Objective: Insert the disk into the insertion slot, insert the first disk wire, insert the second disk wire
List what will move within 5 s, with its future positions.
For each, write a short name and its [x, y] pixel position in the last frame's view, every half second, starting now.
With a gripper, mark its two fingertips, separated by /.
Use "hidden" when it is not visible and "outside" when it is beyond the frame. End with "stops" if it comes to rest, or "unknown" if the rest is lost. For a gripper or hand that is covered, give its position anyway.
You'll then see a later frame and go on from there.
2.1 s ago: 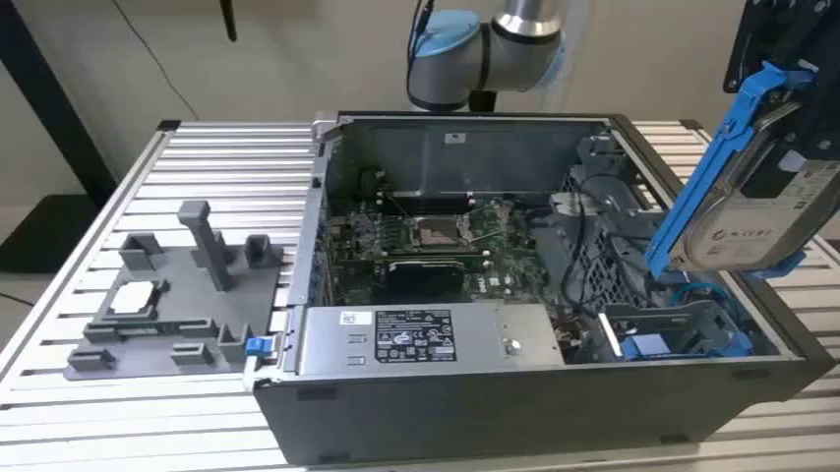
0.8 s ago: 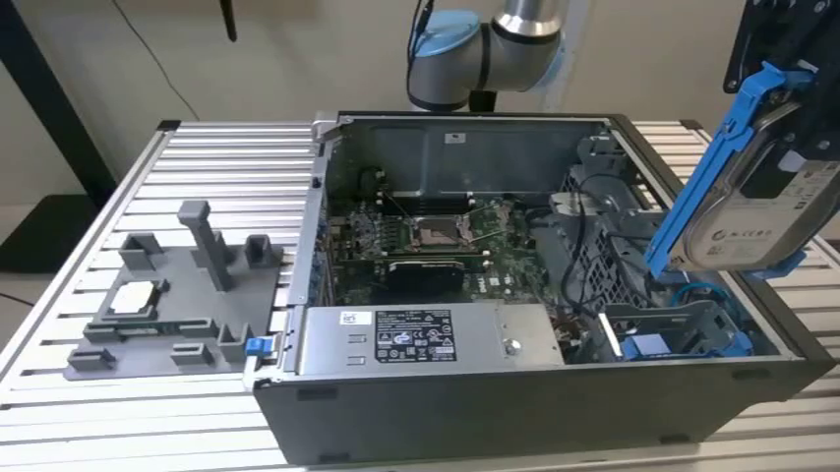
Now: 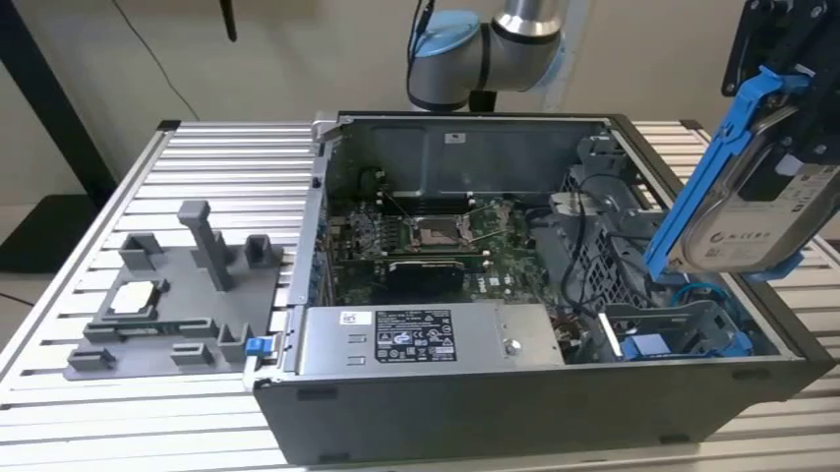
hard disk in blue caddy: [774, 184] [773, 186] [772, 187] [771, 189] [770, 191] [769, 192] [768, 194] [765, 198] [761, 204] [754, 213] [748, 221]
gripper: [741, 184]/[741, 184] [739, 186]/[739, 186] [738, 188]/[738, 188] [737, 190]/[737, 190] [736, 191]/[736, 191] [735, 192]/[735, 192] [734, 194]/[734, 194] [732, 196]/[732, 196] [727, 204]/[727, 204] [722, 214]/[722, 214] [717, 223]/[717, 223]

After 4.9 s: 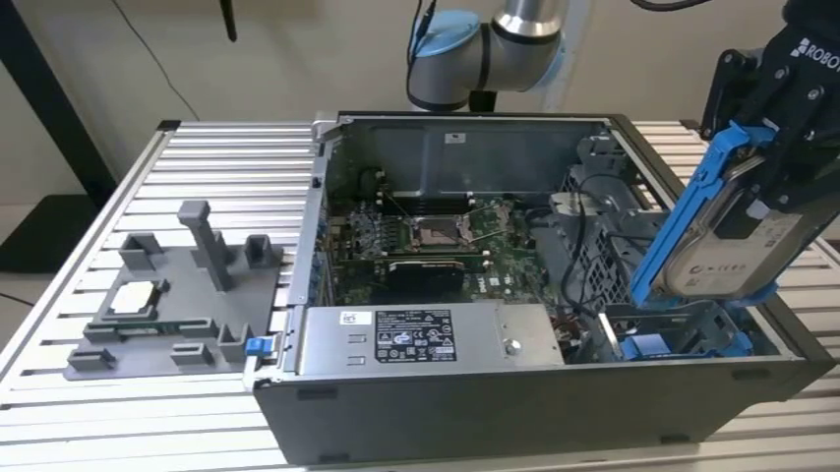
hard disk in blue caddy: [748, 220] [745, 224] [742, 227] [740, 230] [736, 234] [730, 243] [724, 250] [718, 257] [712, 264] [706, 271] [700, 280]
gripper: [718, 222]/[718, 222] [713, 228]/[713, 228] [712, 230]/[712, 230] [712, 231]/[712, 231] [707, 234]/[707, 234] [702, 241]/[702, 241] [696, 248]/[696, 248] [690, 255]/[690, 255] [685, 261]/[685, 261] [679, 269]/[679, 269] [674, 277]/[674, 277]

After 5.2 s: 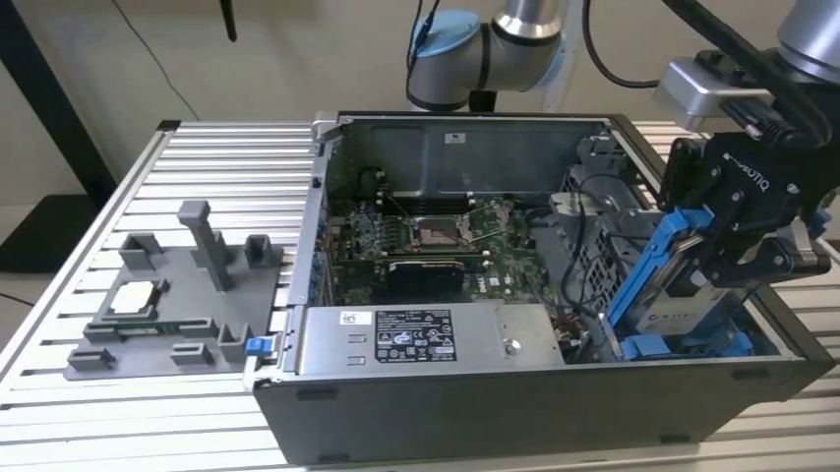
hard disk in blue caddy: [697, 283] [695, 285] [680, 307] [655, 342] [651, 350] stops
gripper: [673, 280]/[673, 280] [671, 283]/[671, 283] [671, 283]/[671, 283] [654, 235]/[709, 317] [656, 232]/[711, 314] [662, 221]/[720, 303] [661, 212]/[717, 294] [659, 201]/[711, 284] [670, 201]/[724, 283] stops

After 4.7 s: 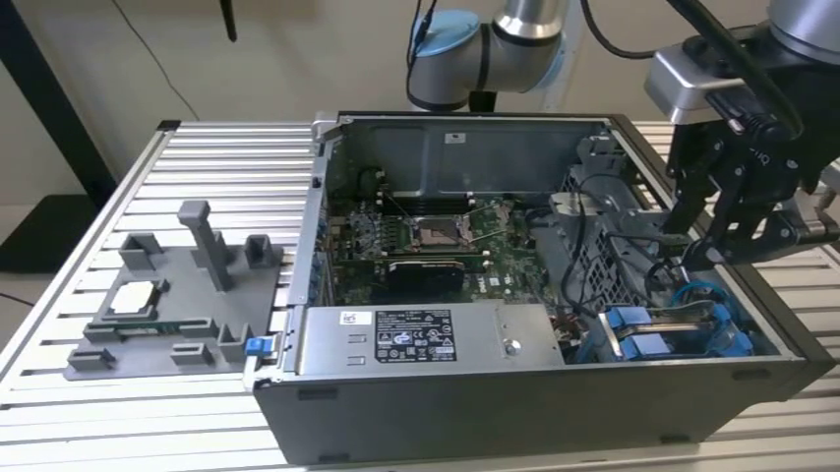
gripper: [668, 202]/[721, 282] [667, 202]/[721, 281] [666, 202]/[719, 282] [660, 202]/[710, 281] [674, 249]/[674, 249] stops

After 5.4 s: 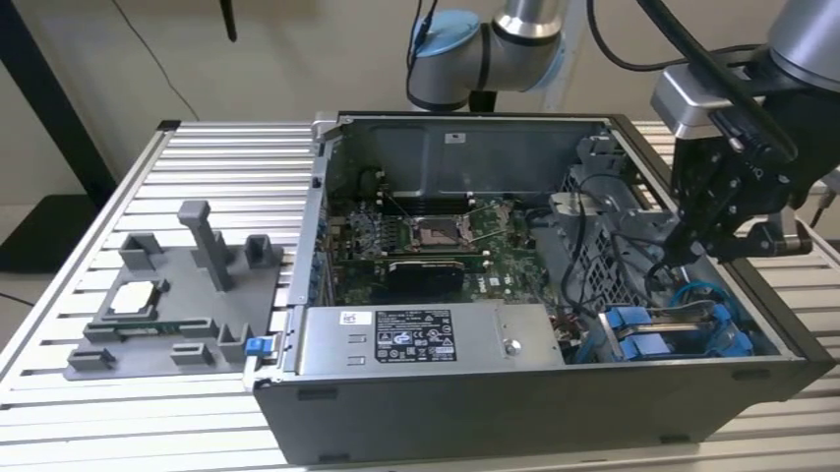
gripper: [679, 254]/[679, 254] [680, 257]/[680, 257] [680, 257]/[680, 257] [680, 259]/[680, 259] [681, 261]/[681, 261] [681, 262]/[681, 262] [681, 264]/[681, 264] [681, 264]/[681, 264] [681, 264]/[681, 264] [680, 267]/[680, 267] [682, 274]/[682, 274]

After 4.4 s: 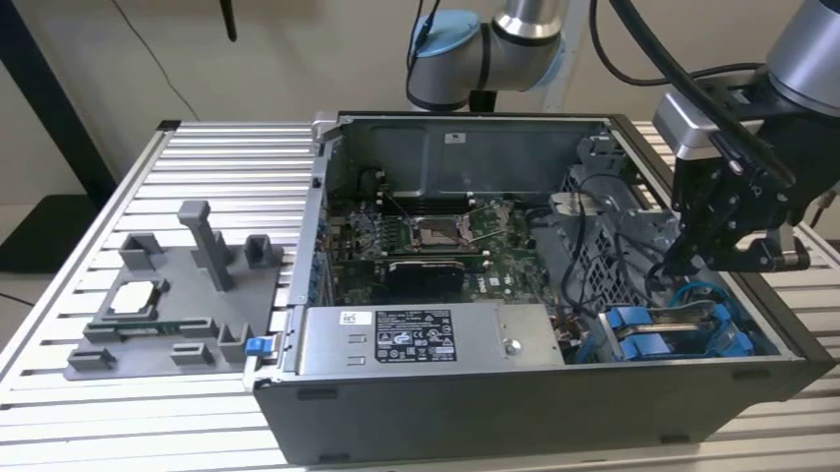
black disk wire: [652, 258] [653, 261] [655, 264] [658, 267] [658, 269] [659, 270] stops
gripper: [681, 266]/[681, 266] [681, 272]/[681, 272] [689, 282]/[689, 282] [695, 292]/[695, 292] [696, 299]/[696, 299] [697, 302]/[697, 302] stops

